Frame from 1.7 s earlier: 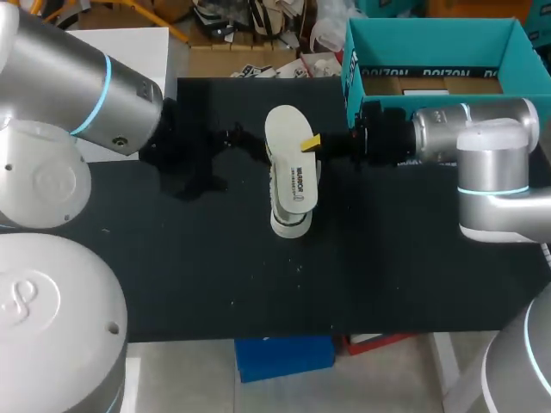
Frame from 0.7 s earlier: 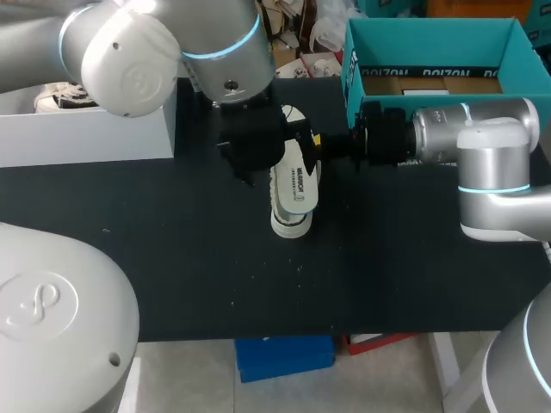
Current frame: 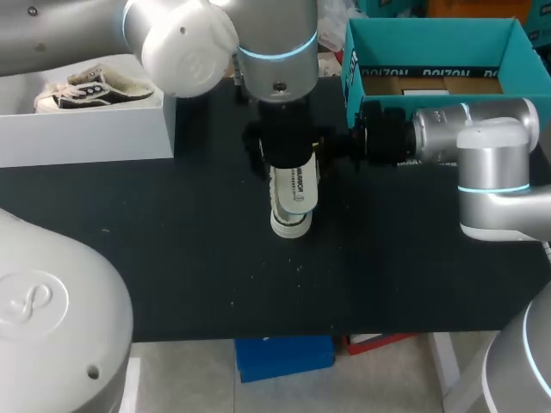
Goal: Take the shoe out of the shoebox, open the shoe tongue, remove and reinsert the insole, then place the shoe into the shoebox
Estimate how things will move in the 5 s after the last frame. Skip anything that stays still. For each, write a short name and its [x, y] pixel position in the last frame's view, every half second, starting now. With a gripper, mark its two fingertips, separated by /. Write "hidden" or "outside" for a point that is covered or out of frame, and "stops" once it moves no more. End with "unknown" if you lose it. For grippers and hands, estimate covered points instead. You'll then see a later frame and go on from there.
robot's left gripper: [321, 175]/[272, 178] [312, 150]/[265, 154] [306, 123]/[261, 128] [304, 104]/[260, 108] [313, 102]/[269, 108] [313, 131]/[265, 137] [322, 168]/[272, 174] [307, 158]/[261, 172] [286, 159]/[251, 179] [267, 153]/[249, 181] [264, 151]/[262, 180]

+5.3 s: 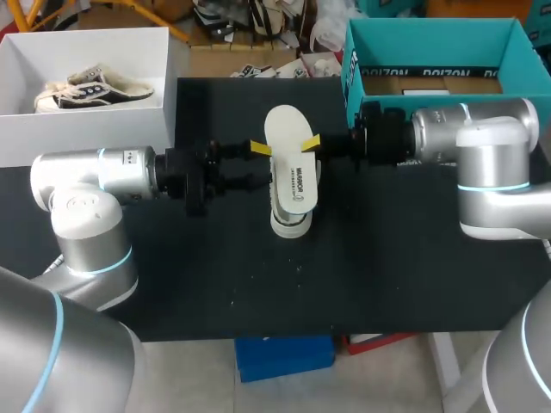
white insole with blue underside: [292, 159] [292, 159] [285, 169] [267, 193] [250, 217] [232, 235] [224, 243] [237, 235] [254, 222] [265, 212] [273, 205]
robot's left gripper: [272, 154]/[273, 177] [291, 147]/[291, 161] [297, 148]/[296, 154] [298, 155]/[298, 157] [268, 197]/[267, 200] [234, 230]/[233, 232] [233, 237]/[232, 239] [248, 234]/[246, 236] [264, 219]/[262, 222] [275, 211]/[273, 213] [281, 204]/[279, 206]
robot's right gripper: [300, 149]/[300, 150] [300, 149]/[300, 150] [300, 149]/[300, 150] [305, 147]/[306, 154] [338, 148]/[350, 178] [375, 158]/[392, 190] [404, 160]/[423, 193] [409, 164]/[428, 197] stops

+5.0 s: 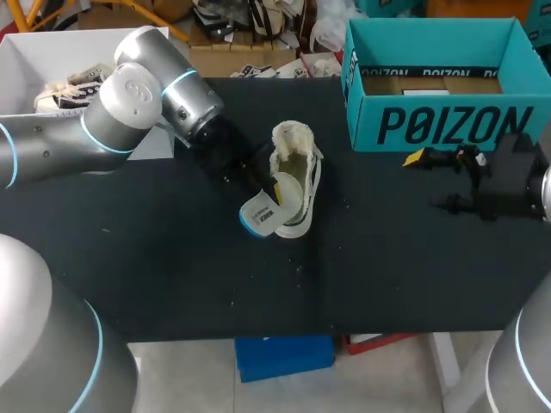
white insole with blue underside: [273, 205] [282, 198] [287, 192] [288, 194] [289, 196] [291, 195] [292, 188] [294, 181] [295, 176] [294, 182] [294, 182]
robot's left gripper: [281, 204]/[279, 206] [288, 200]/[286, 201] [291, 190]/[289, 191] [303, 185]/[280, 201] [282, 203]/[273, 208] [280, 209]/[279, 210] [281, 197]/[280, 198] [285, 186]/[284, 187] [287, 183]/[286, 184] [293, 184]/[274, 196] [273, 204]/[273, 204]

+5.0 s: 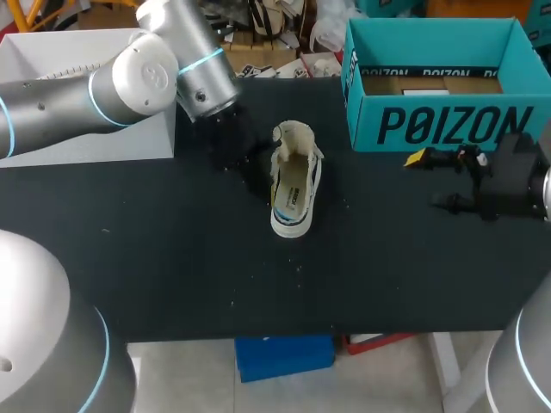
robot's left gripper: [273, 204]/[273, 204] [272, 205]/[272, 205] [279, 209]/[279, 209] [279, 215]/[279, 215] [291, 211]/[291, 211] [295, 212]/[295, 212] [269, 153]/[269, 153] [250, 121]/[250, 121] [278, 125]/[278, 125] [291, 157]/[291, 157] [269, 138]/[269, 138]

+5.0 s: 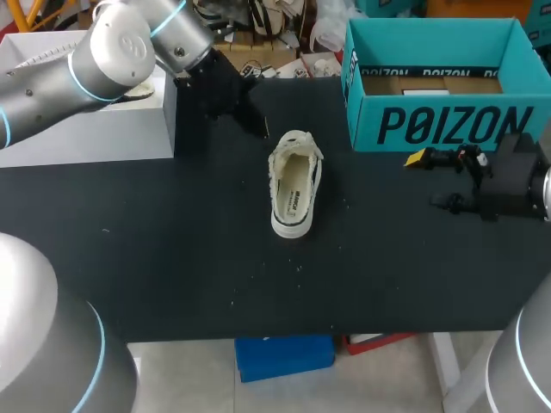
robot's left gripper: [269, 138]/[269, 138] [295, 138]/[295, 138] [292, 176]/[292, 176] [295, 159]/[295, 159] [255, 139]/[250, 141] [245, 142]/[211, 160] [230, 149]/[194, 173] [215, 142]/[189, 170] [209, 147]/[189, 177] [200, 149]/[182, 179] [199, 150]/[182, 180]
robot's right gripper: [409, 163]/[427, 196] [409, 163]/[427, 196] [409, 163]/[427, 196] [409, 163]/[427, 196] [409, 163]/[427, 196] [409, 163]/[427, 196] [409, 163]/[427, 196] [409, 163]/[427, 196] [409, 163]/[427, 196] [404, 166]/[427, 194] [372, 164]/[407, 175]

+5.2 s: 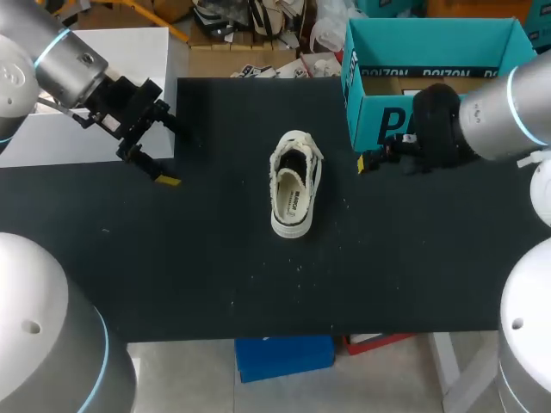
black and white canvas sneaker: [294, 183] [294, 183] [294, 183] [294, 183] [294, 183] [294, 183] [294, 183] [298, 182] [303, 181] [313, 153] [330, 117]
white insole with blue underside: [294, 182] [294, 182] [294, 182] [294, 182] [294, 182] [294, 182] [294, 182] [299, 182] [304, 182] [315, 155] [334, 120]
robot's right gripper: [361, 167]/[399, 171] [337, 165]/[377, 155] [314, 164]/[357, 152] [300, 166]/[343, 154] [294, 162]/[336, 153] [297, 169]/[338, 161] [305, 175]/[341, 168] [305, 185]/[331, 181] [311, 171]/[311, 171] [316, 135]/[317, 134] [336, 96]/[336, 96]

